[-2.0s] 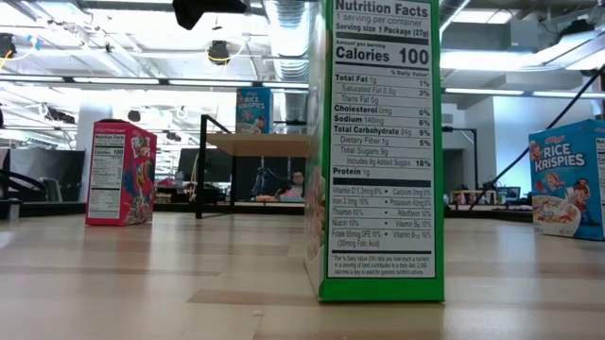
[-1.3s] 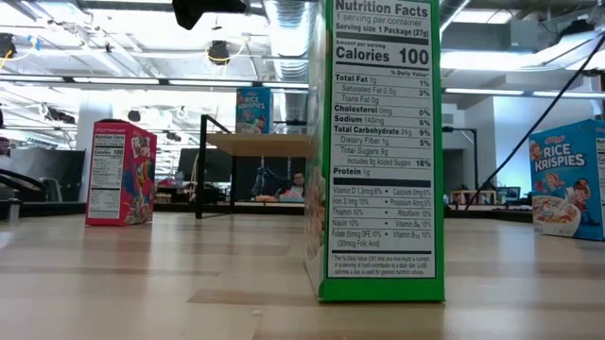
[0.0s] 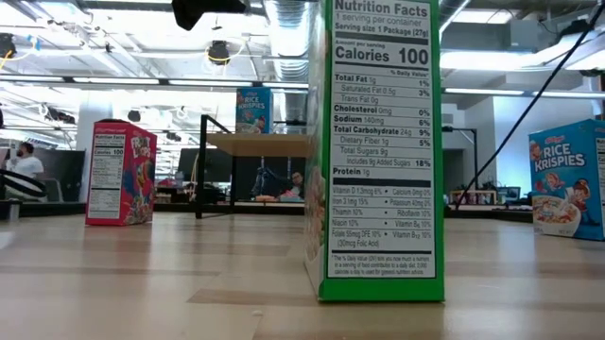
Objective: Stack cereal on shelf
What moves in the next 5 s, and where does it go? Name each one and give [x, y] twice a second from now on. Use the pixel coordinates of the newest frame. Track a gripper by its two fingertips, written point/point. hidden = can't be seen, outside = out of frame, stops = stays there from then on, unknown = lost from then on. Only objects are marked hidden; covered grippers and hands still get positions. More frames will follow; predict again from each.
robot's left gripper: [244, 6]/outside [244, 6]/outside [244, 7]/outside [244, 7]/outside [243, 9]/outside [243, 10]/outside [243, 11]/outside [243, 11]/outside [243, 12]/outside [244, 14]/outside [258, 6]/outside

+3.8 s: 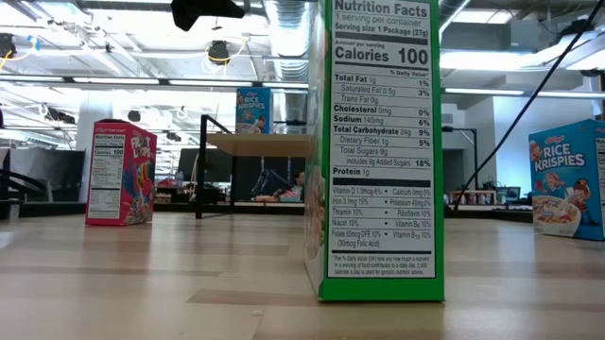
green Apple Jacks cereal box: hidden hidden hidden [503, 44] [412, 27] [334, 12] [315, 5] [306, 4] stops
robot's left gripper: [243, 11]/outside [243, 14]/outside [248, 18]/outside [270, 11]/outside [297, 13]/outside [315, 15]/outside [318, 18]/outside [316, 14]/outside stops
robot's right gripper: outside outside outside outside/[487, 11] outside/[397, 6] outside outside outside outside outside outside

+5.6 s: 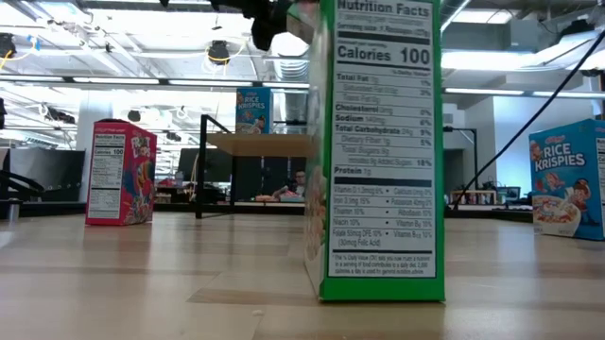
green Apple Jacks cereal box: [320, 8] [310, 25] [316, 50] [314, 79] [315, 93] [316, 99] stops
robot's left gripper: [321, 17]/outside [299, 36]/[303, 20] [306, 65]/[312, 52] [302, 91]/[309, 82] [307, 103]/[316, 96] [305, 113]/[315, 107] [301, 119]/[312, 112] [303, 118]/[313, 110] [306, 123]/[315, 112] [303, 125]/[317, 109] [302, 123]/[317, 107]

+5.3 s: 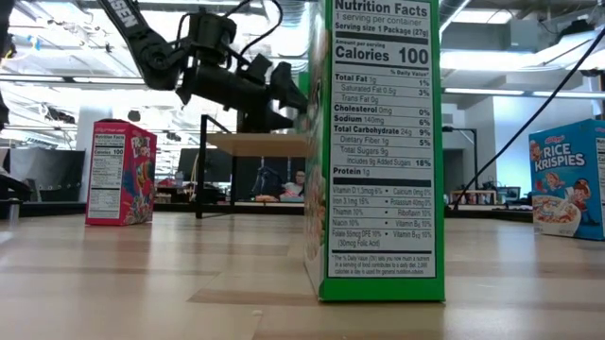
robot's left gripper: [293, 121]/[309, 107] [273, 99]/[288, 85] [279, 71]/[286, 52] [302, 92]/[313, 84] [298, 102]/[312, 93] [302, 100]/[314, 88] [328, 59]/[340, 42] [309, 94]/[323, 85] [313, 115]/[328, 109] stops

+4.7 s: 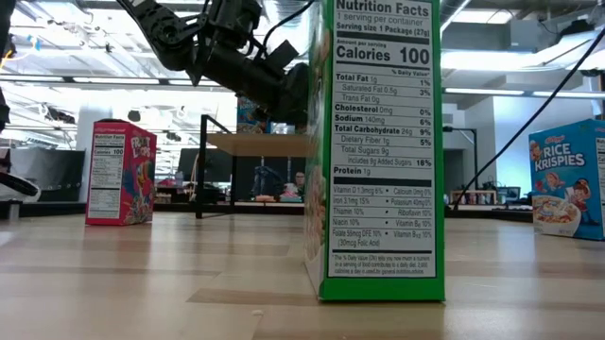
robot's left gripper: [310, 117]/[326, 112] [308, 115]/[325, 109] [310, 114]/[326, 106] [298, 70]/[311, 55] [264, 22]/outside [249, 16]/outside [239, 18]/outside [238, 20]/outside [235, 25]/[238, 3] stops
robot's right gripper: outside outside outside outside outside [314, 21]/[314, 32] [349, 76]/[348, 85] [304, 100]/[312, 106] [294, 119]/[306, 119] [303, 123]/[317, 119] [307, 122]/[323, 117]

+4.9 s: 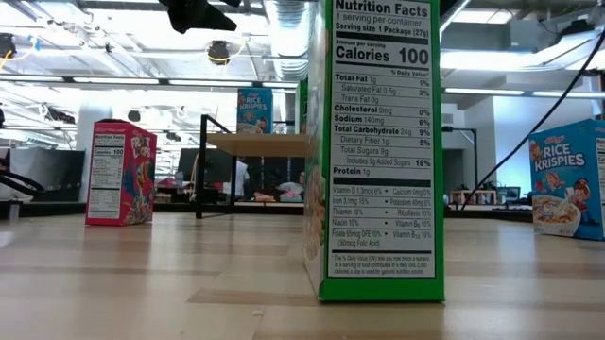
robot's right gripper: [309, 123]/[325, 118] [294, 113]/[310, 111] [283, 114]/[301, 115] [288, 123]/[307, 122] [284, 116]/[304, 117] [283, 114]/[303, 115] [287, 116]/[306, 117] [288, 122]/[307, 122] [300, 131]/[319, 128] stops

